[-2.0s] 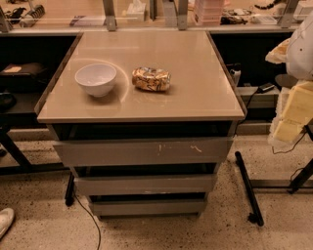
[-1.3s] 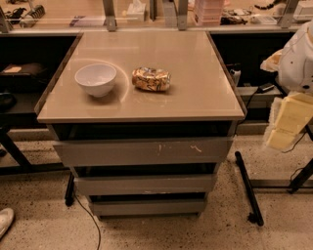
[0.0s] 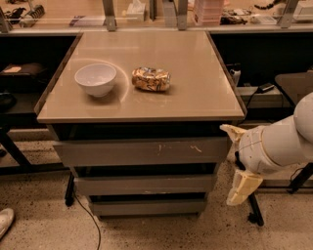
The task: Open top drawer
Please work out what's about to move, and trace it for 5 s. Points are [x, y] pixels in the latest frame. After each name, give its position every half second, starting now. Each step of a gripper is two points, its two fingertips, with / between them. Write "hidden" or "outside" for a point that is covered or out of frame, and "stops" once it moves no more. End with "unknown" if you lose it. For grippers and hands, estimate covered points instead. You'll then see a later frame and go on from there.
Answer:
gray top drawer: [143, 137] [143, 137] [143, 137] [143, 137] [143, 137] [143, 137] [143, 137] [143, 139] [142, 141] [142, 143] [142, 144]
white gripper with yellow fingers: [221, 127]/[230, 203] [219, 127]/[228, 202] [214, 127]/[219, 197] [205, 126]/[206, 189] [200, 128]/[198, 185] [194, 129]/[192, 185] [188, 129]/[186, 184] [186, 135]/[185, 175] [185, 140]/[183, 166] [184, 144]/[183, 161] [184, 147]/[183, 161]

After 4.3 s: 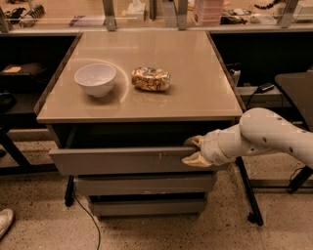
gray top drawer: [142, 142] [142, 143] [142, 145] [142, 145] [143, 143] [142, 146] [142, 148] [142, 151] [142, 154] stops
white gripper with yellow fingers: [184, 143]/[182, 161] [184, 146]/[183, 161] [184, 149]/[183, 162] [184, 150]/[183, 161] [184, 146]/[183, 171] [185, 151]/[186, 166] [188, 156]/[187, 167] [189, 161]/[189, 171] [190, 166]/[190, 177] stops

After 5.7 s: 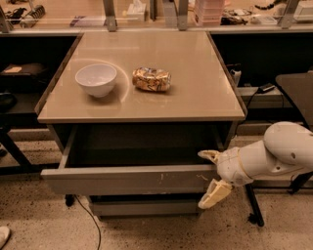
gray top drawer: [142, 153] [142, 156] [141, 161] [141, 165] [140, 170] [140, 170] [140, 170] [140, 172] [140, 174] [140, 177] [140, 180]
white gripper with yellow fingers: [198, 154]/[200, 206] [207, 165]/[205, 203] [206, 176]/[206, 198] [207, 185]/[208, 199] [209, 193]/[210, 206] [209, 193]/[210, 206] [210, 184]/[212, 217] [218, 191]/[222, 240] [221, 197]/[225, 242] [221, 204]/[224, 233] [221, 210]/[224, 224]

